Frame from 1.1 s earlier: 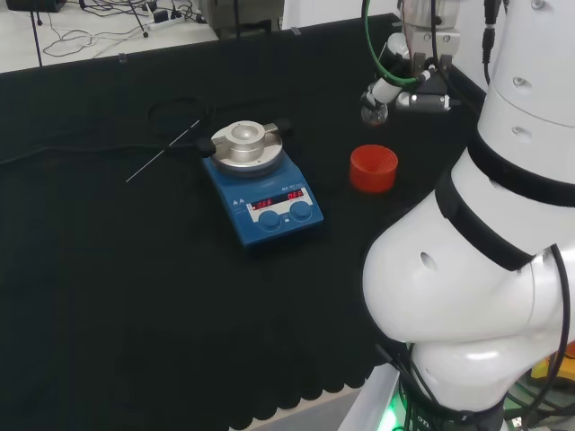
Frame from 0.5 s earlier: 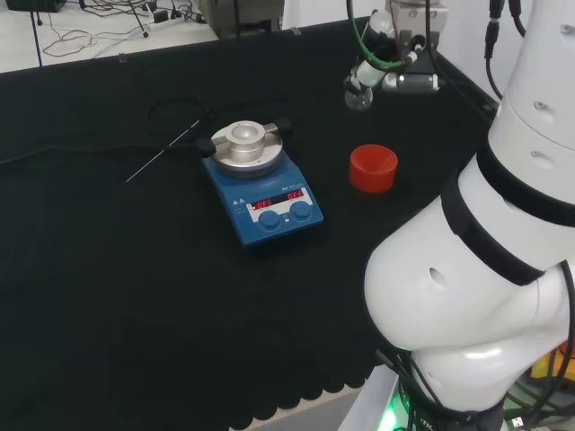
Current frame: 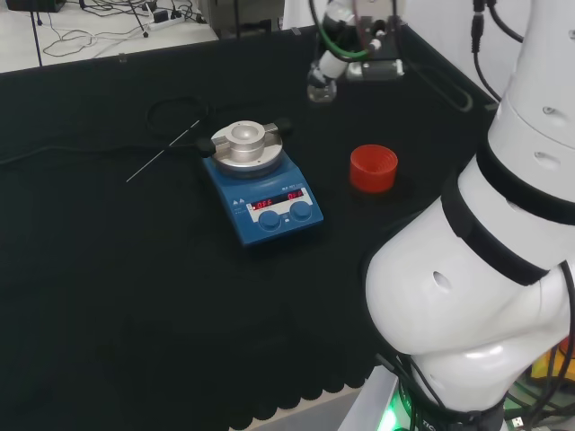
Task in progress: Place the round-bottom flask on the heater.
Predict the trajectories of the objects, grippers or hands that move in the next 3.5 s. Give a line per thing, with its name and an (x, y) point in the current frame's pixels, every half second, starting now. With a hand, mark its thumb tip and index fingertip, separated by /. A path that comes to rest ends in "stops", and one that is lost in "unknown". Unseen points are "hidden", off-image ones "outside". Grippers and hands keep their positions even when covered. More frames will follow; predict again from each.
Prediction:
round-bottom glass flask: (322, 86) (288, 93) (262, 103) (248, 116) (247, 125) stops
five-fingered robot hand: (314, 80)/(320, 66) (282, 86)/(285, 73) (255, 96)/(257, 83) (243, 107)/(244, 94) (244, 114)/(246, 100) stops

